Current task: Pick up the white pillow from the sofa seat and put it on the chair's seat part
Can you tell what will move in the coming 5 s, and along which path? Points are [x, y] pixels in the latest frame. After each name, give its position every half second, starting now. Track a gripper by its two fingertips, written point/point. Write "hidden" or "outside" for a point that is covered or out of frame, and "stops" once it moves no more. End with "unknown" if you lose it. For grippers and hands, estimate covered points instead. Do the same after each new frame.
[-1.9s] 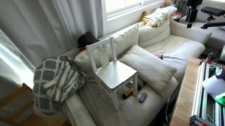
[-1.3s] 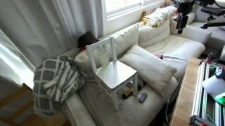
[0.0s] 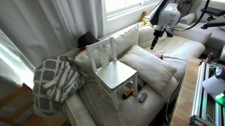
white pillow: [148, 68] [148, 68] [148, 68] [148, 68] [148, 68] [148, 68] [148, 68] [148, 67] [147, 63] [147, 54] [147, 43]
gripper: [153, 46]/[151, 50] [153, 47]/[151, 51] [152, 49]/[149, 52] [151, 53]/[148, 56] [151, 54]/[146, 57] [150, 57]/[146, 59] [149, 58]/[148, 58] [148, 56]/[148, 56] [147, 50]/[147, 50] [147, 42]/[147, 42] [149, 30]/[149, 30]

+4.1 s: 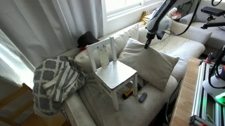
white pillow: [147, 63] [147, 52] [147, 42] [147, 32] [151, 34] [155, 37] [159, 38] [164, 37] [169, 36] [171, 33] [173, 29]
gripper: [147, 49]/[147, 49] [148, 40]/[148, 40] [149, 28]/[149, 28] [150, 17]/[150, 17] [147, 16]/[147, 16] [149, 18]/[149, 18] [154, 18]/[154, 18] [154, 19]/[154, 19] [169, 11]/[169, 11] [179, 2]/[179, 2] [175, 2]/[175, 2]

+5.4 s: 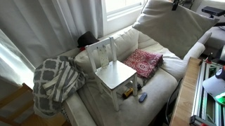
white pillow: [175, 27] [167, 33] [159, 37] [151, 38] [140, 43] [128, 47] [117, 50] [106, 51] [100, 55] [99, 60] [99, 62]
gripper: [173, 7]/[173, 7] [168, 18]/[168, 18] [161, 19]/[161, 19] [157, 21]/[157, 21] [150, 29]/[150, 29] [136, 26]/[136, 26] [124, 24]/[124, 24] [113, 25]/[113, 25] [104, 29]/[104, 29] [103, 36]/[103, 36] [102, 39]/[102, 39]

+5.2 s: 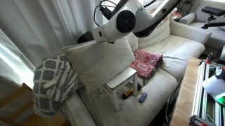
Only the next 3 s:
gripper: [101, 38]/[102, 39] [95, 31]/[103, 37] [101, 25]/[111, 35] [111, 17]/[118, 28] [122, 10]/[126, 20] [130, 8]/[133, 14] [136, 8]/[137, 12]

